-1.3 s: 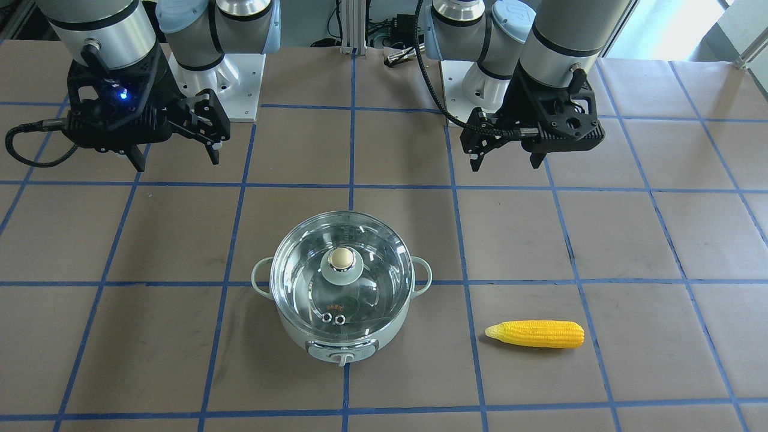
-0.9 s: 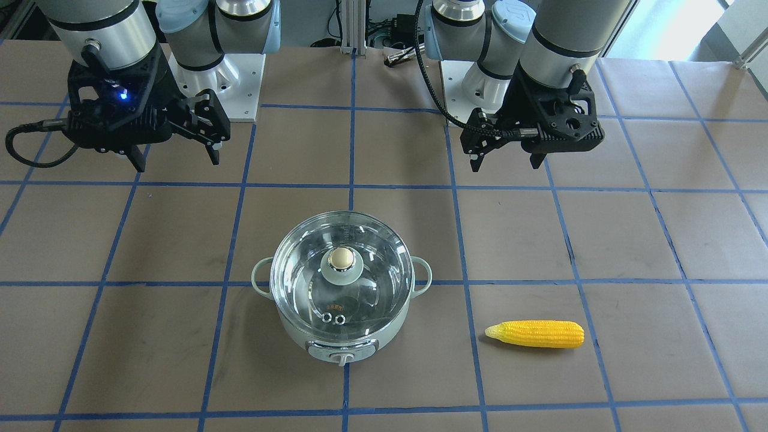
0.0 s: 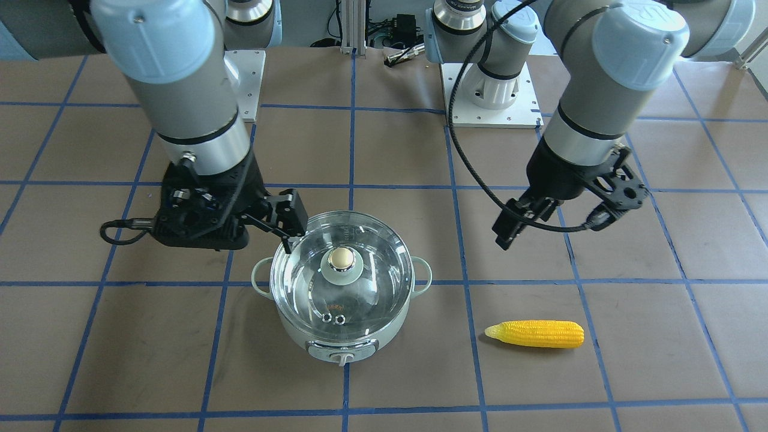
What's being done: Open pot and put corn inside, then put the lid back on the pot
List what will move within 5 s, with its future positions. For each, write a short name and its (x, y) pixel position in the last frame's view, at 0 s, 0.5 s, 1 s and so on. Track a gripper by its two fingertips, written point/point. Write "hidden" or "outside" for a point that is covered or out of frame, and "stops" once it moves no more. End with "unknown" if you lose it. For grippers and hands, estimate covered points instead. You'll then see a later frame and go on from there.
glass pot lid with knob: (342, 274) (342, 274) (342, 274) (342, 273) (343, 272) (343, 271) (310, 262) (224, 243) (150, 224) (118, 219) (110, 217)
yellow corn cob: (535, 334) (535, 334) (535, 334) (535, 334) (535, 334) (535, 334) (537, 334) (541, 334) (556, 328) (462, 293) (410, 279)
robot's left gripper: (537, 218)/(500, 243) (569, 248)/(562, 291) (554, 281)/(552, 326) (546, 313)/(545, 357) (546, 317)/(547, 362) (544, 316)/(545, 361) (545, 317)/(546, 357) (547, 326)/(548, 348) (559, 311)/(562, 334) (473, 289)/(470, 304) (389, 264)/(381, 277)
robot's right gripper: (283, 247)/(219, 245) (356, 270)/(300, 263) (368, 268)/(315, 261) (365, 266)/(315, 259) (361, 266)/(320, 261) (357, 265)/(330, 262) (351, 255)/(323, 253) (248, 227)/(215, 226) (142, 201)/(105, 201) (128, 200)/(90, 202) (127, 200)/(89, 202)

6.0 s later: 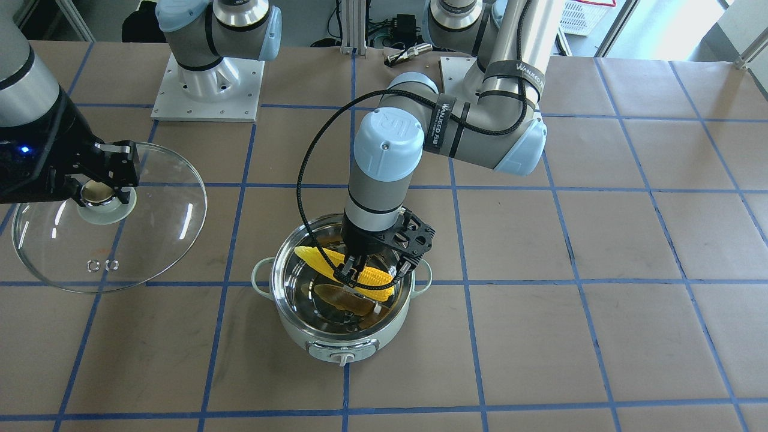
glass pot lid with knob: (109, 217) (110, 217) (111, 217) (163, 232) (227, 250) (289, 267) (340, 273) stops
robot's left gripper: (358, 271)/(350, 284) (364, 261)/(346, 290) (369, 255)/(344, 291) (413, 260)/(375, 288) (511, 259)/(466, 279) (582, 225)/(528, 241) (588, 197)/(532, 212) (558, 201)/(502, 212) (524, 198)/(469, 200) (535, 186)/(480, 188) (543, 174)/(487, 177)
robot's right gripper: (127, 200)/(89, 202) (127, 200)/(89, 202) (127, 201)/(90, 202) (138, 210)/(101, 211) (202, 227)/(168, 226) (303, 251)/(272, 249) (358, 264)/(329, 260) stops

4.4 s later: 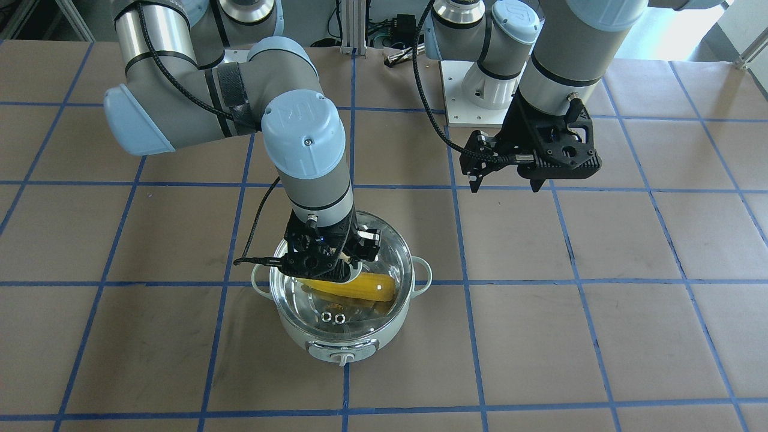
robot's left gripper: (530, 188)/(475, 190) (543, 175)/(487, 178) (541, 177)/(486, 180) (540, 179)/(485, 182) (539, 180)/(484, 183) (534, 181)/(479, 184) stops
robot's right gripper: (356, 265)/(329, 262) (357, 265)/(329, 262) (363, 263)/(324, 258) (351, 250)/(296, 248) (243, 181)/(176, 185) (219, 157)/(150, 160) stops

